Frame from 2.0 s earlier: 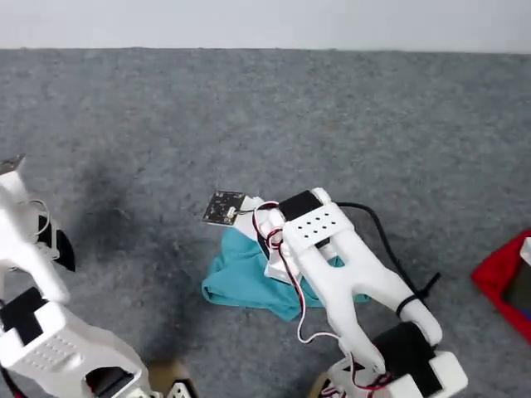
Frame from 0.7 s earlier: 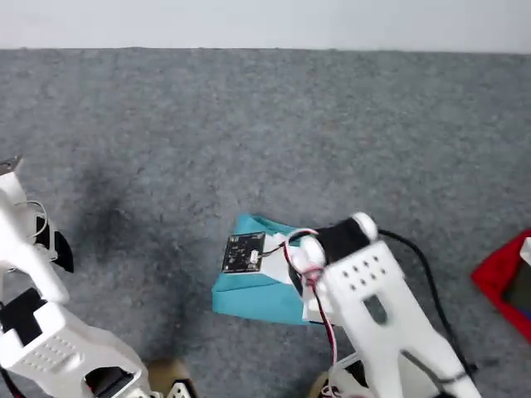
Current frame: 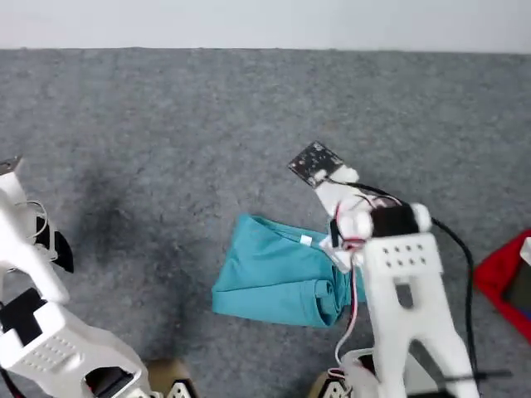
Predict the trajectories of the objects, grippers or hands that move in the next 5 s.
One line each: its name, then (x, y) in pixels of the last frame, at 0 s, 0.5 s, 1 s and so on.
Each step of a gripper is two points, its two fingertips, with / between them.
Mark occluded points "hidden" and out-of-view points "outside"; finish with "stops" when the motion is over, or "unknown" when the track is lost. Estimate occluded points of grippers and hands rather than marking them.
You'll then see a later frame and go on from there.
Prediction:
teal cloth: (286, 274) (286, 274) (286, 274) (282, 274) (281, 274) (290, 273) (292, 273) (291, 273) (291, 274) (292, 271) (322, 230)
left gripper: (72, 273)/(51, 274) (80, 282)/(57, 283) (83, 286)/(60, 286) (84, 287)/(61, 287) (84, 287)/(61, 287) (84, 287)/(61, 287) (88, 290)/(65, 290) (94, 293)/(72, 293) (100, 296)/(78, 297) (105, 301)/(83, 303) (114, 316)/(93, 318)
right gripper: (347, 234)/(330, 249) (342, 254)/(322, 264) (340, 247)/(320, 258) (321, 272)/(309, 277) (320, 264)/(312, 267) (341, 242)/(334, 245) (345, 244)/(336, 248) (342, 253)/(331, 257) (339, 262)/(327, 266) (335, 261)/(328, 264) (369, 204)/(361, 206)

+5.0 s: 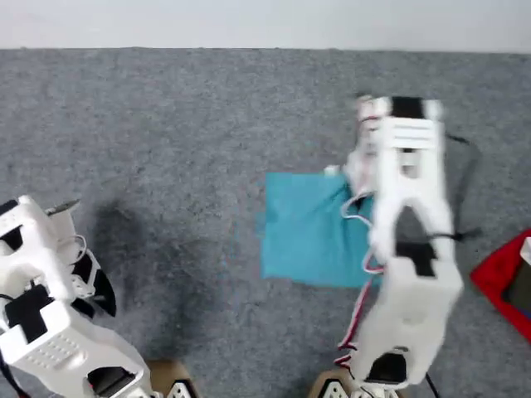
teal cloth: (322, 230) (519, 207) (529, 252) hidden hidden hidden hidden hidden hidden hidden hidden
left gripper: (114, 316)/(93, 318) (129, 333)/(110, 332) (129, 335)/(111, 333) (129, 333)/(112, 332) (148, 288)/(131, 288) (176, 237)/(160, 236) (176, 265)/(163, 264) (173, 284)/(163, 281) (165, 280)/(156, 278) (150, 279)/(141, 279) (150, 279)/(141, 279)
right gripper: (369, 204)/(361, 206) outside outside outside outside (471, 175)/(451, 173) (403, 262)/(385, 264) (362, 313)/(345, 318) (362, 311)/(345, 316) (362, 302)/(347, 305) (363, 292)/(350, 294)

